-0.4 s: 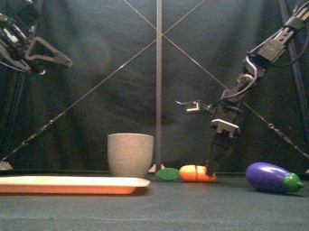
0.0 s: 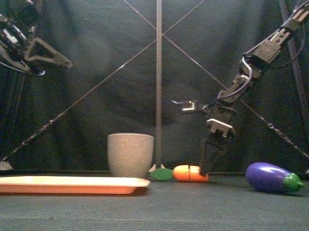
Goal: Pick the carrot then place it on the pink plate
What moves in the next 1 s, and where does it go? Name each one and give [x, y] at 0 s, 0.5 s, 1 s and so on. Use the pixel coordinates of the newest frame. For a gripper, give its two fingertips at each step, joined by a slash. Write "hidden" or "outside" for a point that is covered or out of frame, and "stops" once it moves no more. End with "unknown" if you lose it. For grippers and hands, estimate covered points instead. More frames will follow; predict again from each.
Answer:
orange toy carrot: [182, 174] [176, 163] [158, 135]
right gripper: [203, 176]/[205, 174] [193, 148]/[196, 148] [164, 106]/[170, 106]

